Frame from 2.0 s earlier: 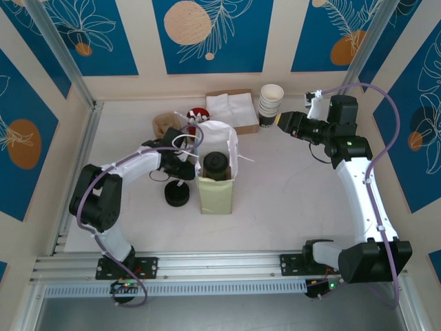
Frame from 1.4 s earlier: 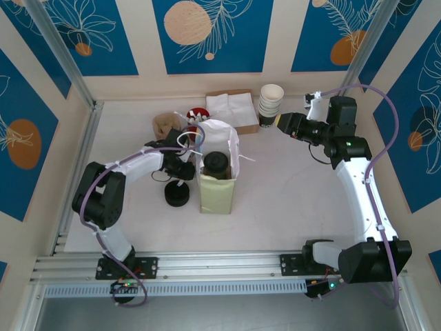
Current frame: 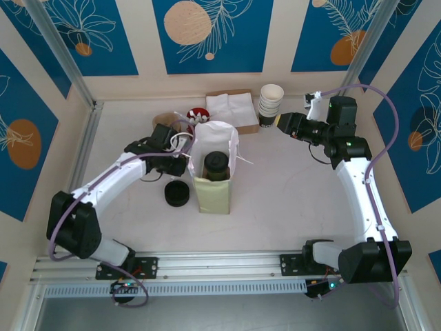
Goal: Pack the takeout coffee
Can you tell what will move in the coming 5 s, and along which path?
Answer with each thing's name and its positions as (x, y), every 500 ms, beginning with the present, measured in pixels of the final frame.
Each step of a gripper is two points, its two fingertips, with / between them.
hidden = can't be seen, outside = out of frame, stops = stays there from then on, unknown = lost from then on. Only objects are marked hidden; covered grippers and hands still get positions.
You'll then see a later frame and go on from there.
white wrapped straw: (191, 121) (178, 112) (163, 102) (181, 107) (209, 117) (217, 142) (205, 170) stops
robot's left gripper: (181, 168)/(183, 169) (165, 157)/(166, 158) (153, 133)/(155, 133) (200, 130)/(201, 131) (215, 144)/(216, 145) (216, 146)/(221, 148) (212, 140)/(225, 144) (203, 126)/(221, 132) (179, 132)/(200, 140) (163, 140)/(185, 147) (157, 143)/(180, 150)
robot's right gripper: (276, 120)/(281, 121) (277, 119)/(281, 121) (276, 119)/(281, 121) (273, 118)/(278, 120) (271, 120)/(276, 122) (271, 121)/(276, 122) (271, 120)/(276, 122) (252, 118)/(258, 120) (231, 104)/(239, 105) (223, 103)/(233, 102) (222, 109)/(235, 107)

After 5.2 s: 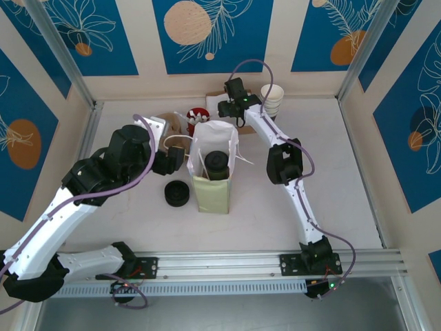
white paper napkin: (231, 110) (231, 110) (230, 110) (229, 106) (227, 87) (231, 66) (210, 107) (205, 136) (209, 142) (211, 148) (213, 154)
robot's right gripper: (223, 110)/(236, 108) (225, 112)/(238, 109) (230, 112)/(236, 111) (232, 110)/(235, 110) (230, 85)/(231, 85) (238, 62)/(239, 62) (213, 107)/(213, 107) (212, 132)/(212, 132) (219, 140)/(219, 140) (222, 147)/(222, 147) (222, 153)/(222, 153)

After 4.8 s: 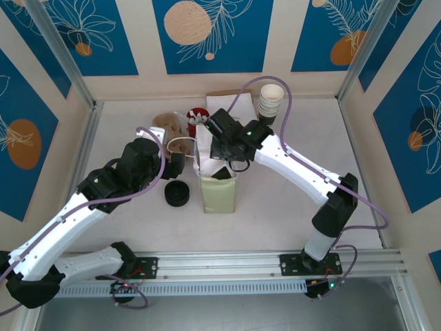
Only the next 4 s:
white paper napkin: (212, 152) (215, 158) stops
robot's left gripper: (152, 149)/(179, 154) (152, 150)/(179, 155) (152, 150)/(179, 155) (152, 150)/(179, 155) (133, 132)/(165, 136) (102, 152)/(132, 148) (108, 167)/(134, 161) (115, 165)/(140, 160) (125, 163)/(149, 161)
robot's right gripper: (222, 151)/(223, 151) (223, 156)/(224, 156) (220, 157)/(227, 157) (214, 144)/(226, 143) (242, 117)/(258, 117) (290, 141)/(314, 145) (292, 157)/(316, 162) (284, 154)/(307, 156) (278, 155)/(300, 154)

